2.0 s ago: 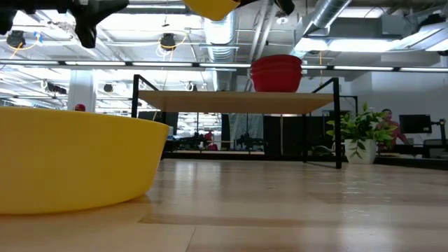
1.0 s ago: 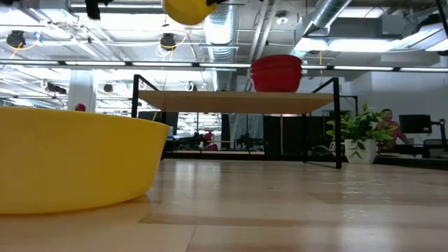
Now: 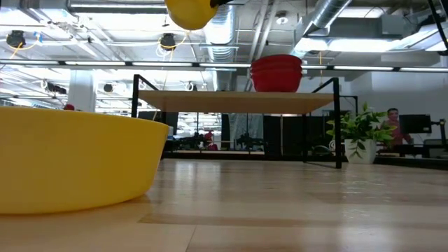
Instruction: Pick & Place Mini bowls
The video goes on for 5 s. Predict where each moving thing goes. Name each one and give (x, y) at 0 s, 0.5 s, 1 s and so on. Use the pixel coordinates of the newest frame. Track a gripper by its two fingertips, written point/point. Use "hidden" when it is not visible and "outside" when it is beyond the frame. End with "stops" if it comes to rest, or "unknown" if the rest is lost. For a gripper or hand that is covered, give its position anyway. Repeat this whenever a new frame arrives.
yellow mini bowl: (192, 6) (186, 1) (179, 5) (179, 4) (177, 2) (176, 1) (167, 1) (178, 0) (186, 0) hidden hidden
robot's right gripper: (213, 5)/(213, 5) outside (203, 5)/(203, 5) outside outside outside outside outside outside outside outside

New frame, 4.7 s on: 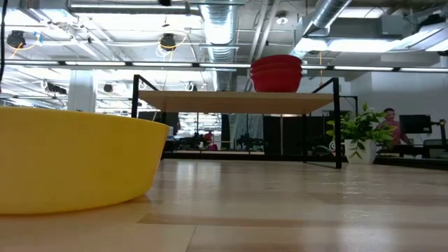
yellow mini bowl: hidden (204, 1) (206, 16) (203, 37) (193, 65) (197, 71) (206, 76) (208, 78) (209, 81) (209, 86) (209, 86)
robot's left gripper: outside outside (200, 40)/(200, 40) (185, 47)/(185, 47) (175, 73)/(175, 73) (178, 79)/(178, 79) (186, 83)/(186, 83) (189, 87)/(189, 87) (187, 89)/(188, 89) (185, 90)/(188, 88) (179, 64)/(184, 61)

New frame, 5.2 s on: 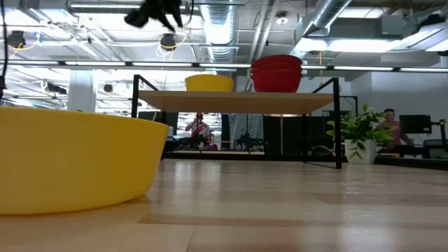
yellow mini bowl: (50, 159) (50, 159) (50, 159) (50, 159) (50, 159) (50, 159) (50, 159) (50, 159) (50, 159) (50, 159) (56, 151)
robot's left gripper: (174, 35)/(180, 30) outside outside outside outside (118, 8)/outside (112, 16)/(115, 8) (94, 41)/(102, 28) (71, 96)/(88, 74) (70, 128)/(85, 113) (67, 143)/(80, 133)
robot's right gripper: outside outside outside outside outside outside/(383, 3) (378, 26)/(373, 32) stops

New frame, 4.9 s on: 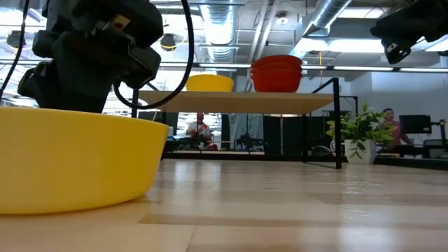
yellow mini bowl: (50, 159) (92, 103) (133, 46) (161, 27) (185, 17) (209, 7) (213, 46) (208, 62) (205, 68) (208, 71) (210, 73)
robot's left gripper: (67, 142)/(81, 131) (64, 157)/(72, 152) (97, 92)/(97, 92) (165, 8)/(165, 8) (185, 9)/(185, 9) (192, 18)/(192, 18) (193, 52)/(193, 52) (187, 67)/(187, 67) (183, 72)/(183, 72) (185, 72)/(185, 72) (189, 77)/(189, 77)

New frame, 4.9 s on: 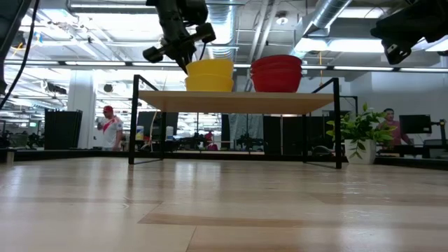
yellow mini bowl: (210, 73) (209, 75) (209, 77) (208, 79) (208, 80) stops
robot's left gripper: (188, 75)/(188, 75) (189, 77)/(189, 77) (187, 78)/(187, 78) (185, 78)/(188, 77) (184, 66)/(190, 63) (184, 71)/(190, 68) (184, 74)/(190, 71) (184, 70)/(190, 67) (186, 66)/(191, 63) (190, 69)/(190, 69) (191, 75)/(191, 75)

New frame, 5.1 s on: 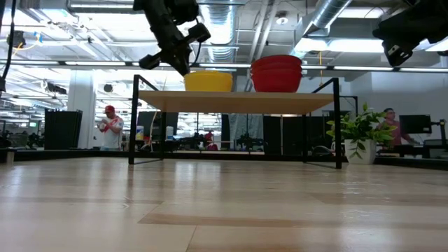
yellow mini bowl: hidden hidden hidden hidden hidden hidden hidden hidden hidden (36, 22) (132, 6)
robot's left gripper: (188, 80)/(188, 80) (191, 37)/(191, 37) (97, 5)/(97, 5) outside outside outside outside outside outside outside (144, 23)/(144, 22)

